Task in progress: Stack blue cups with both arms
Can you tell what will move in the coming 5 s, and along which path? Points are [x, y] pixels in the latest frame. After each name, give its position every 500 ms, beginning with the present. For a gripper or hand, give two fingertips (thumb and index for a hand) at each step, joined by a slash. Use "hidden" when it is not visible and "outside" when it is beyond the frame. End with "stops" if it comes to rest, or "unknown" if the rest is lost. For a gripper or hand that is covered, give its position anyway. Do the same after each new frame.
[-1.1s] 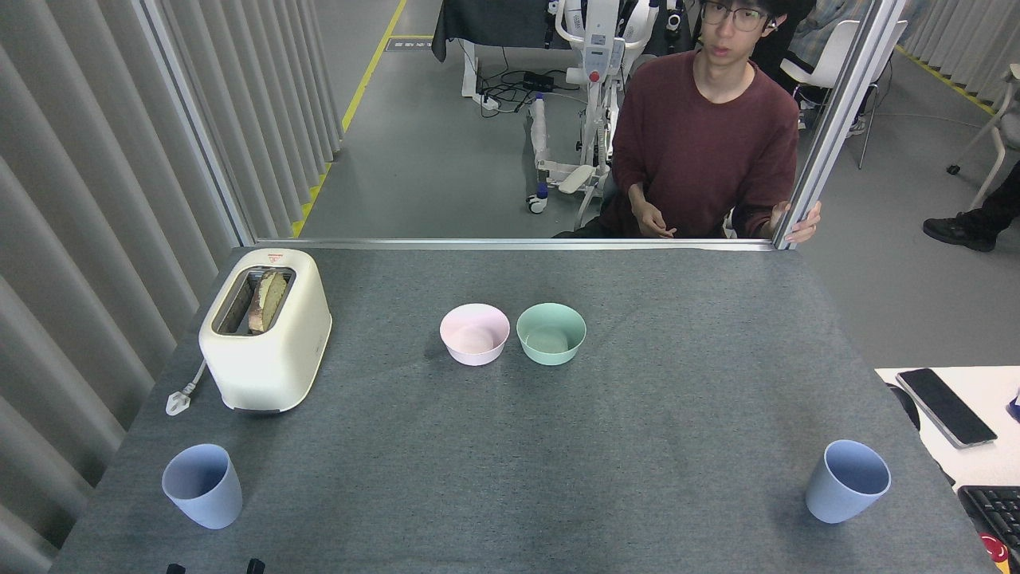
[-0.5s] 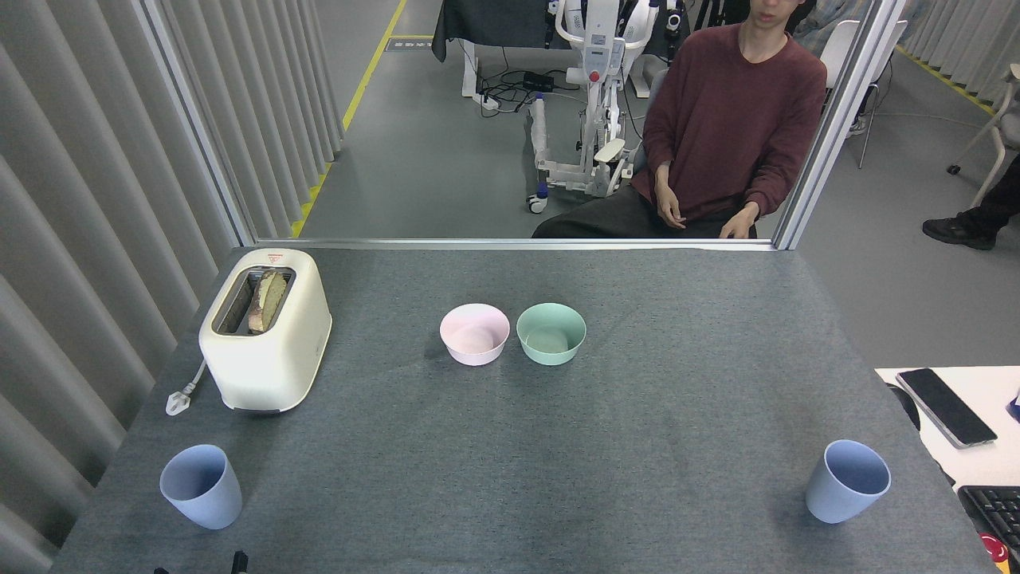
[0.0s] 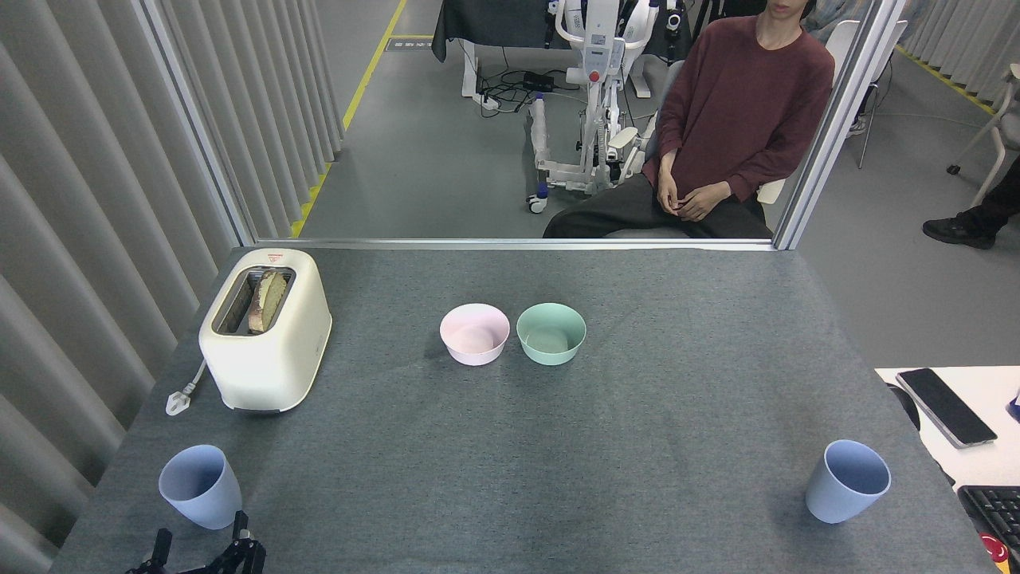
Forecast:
blue cup: [201, 486] [205, 481] [316, 449] [513, 481] [540, 510] [535, 508] [528, 507] stops
hand on the left: [676, 206]/[677, 214] [682, 203]/[687, 210] [679, 204]/[684, 210] [679, 204]/[684, 210] [679, 204]/[684, 210] [679, 204]/[684, 210] [680, 203]/[684, 211] [683, 200]/[684, 211] [686, 192]/[684, 209] [683, 188]/[678, 209] [685, 180]/[681, 210]
hand on the right: [682, 199]/[677, 212] [688, 204]/[682, 217] [687, 204]/[681, 217] [687, 204]/[681, 217] [687, 204]/[681, 217] [687, 204]/[681, 217] [685, 202]/[679, 214] [682, 197]/[676, 210] [681, 191]/[676, 205] [680, 171]/[677, 192] [677, 173]/[675, 194]
robot's left gripper: [178, 530]/[247, 515] [190, 487]/[242, 475] [340, 424]/[379, 433] [517, 470]/[553, 500] [533, 490]/[583, 539] [516, 494]/[567, 541] [466, 508]/[520, 550] [274, 507]/[337, 516] [193, 513]/[258, 508] [194, 520]/[260, 516] [191, 521]/[257, 517]
robot's right gripper: outside outside outside outside outside outside outside [868, 561]/[791, 547] [860, 524]/[788, 512] [907, 506]/[833, 493] [880, 477]/[811, 465]

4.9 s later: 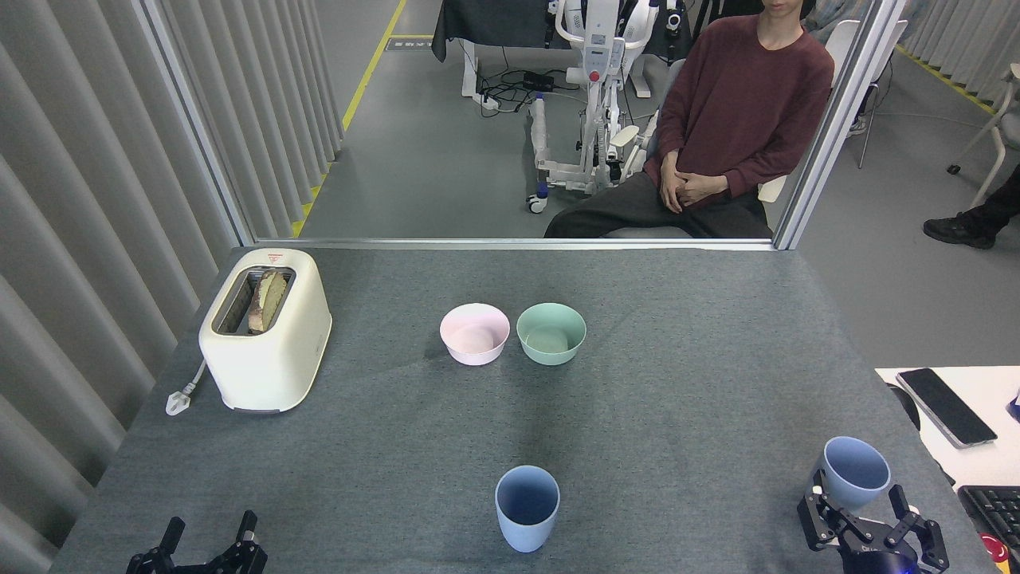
blue cup: [851, 477] [797, 468] [588, 445] [544, 462] [564, 458] [541, 458] [538, 465] [530, 482] stops
hand on the left: [685, 180]/[681, 210] [682, 175]/[680, 206] [676, 161]/[671, 193] [668, 169]/[663, 199] [663, 175]/[660, 199] stops
hand on the right: [677, 174]/[676, 195] [675, 168]/[672, 189] [669, 152]/[663, 174] [658, 163]/[649, 185] stops
robot's left gripper: [191, 521]/[257, 516] [192, 518]/[257, 514] [193, 521]/[258, 516] [191, 521]/[257, 517] [190, 519]/[256, 514] [188, 518]/[254, 514] [187, 520]/[253, 515] [185, 521]/[251, 516] [186, 520]/[252, 515] [196, 543]/[262, 542] [198, 568]/[267, 570]
robot's right gripper: [889, 482]/[818, 469] [840, 454]/[811, 450] [595, 423]/[564, 439] [545, 439]/[514, 457] [568, 437]/[537, 453] [541, 433]/[510, 451] [542, 445]/[512, 462] [566, 448]/[500, 486] [691, 396]/[619, 414] [807, 564]/[730, 572] outside

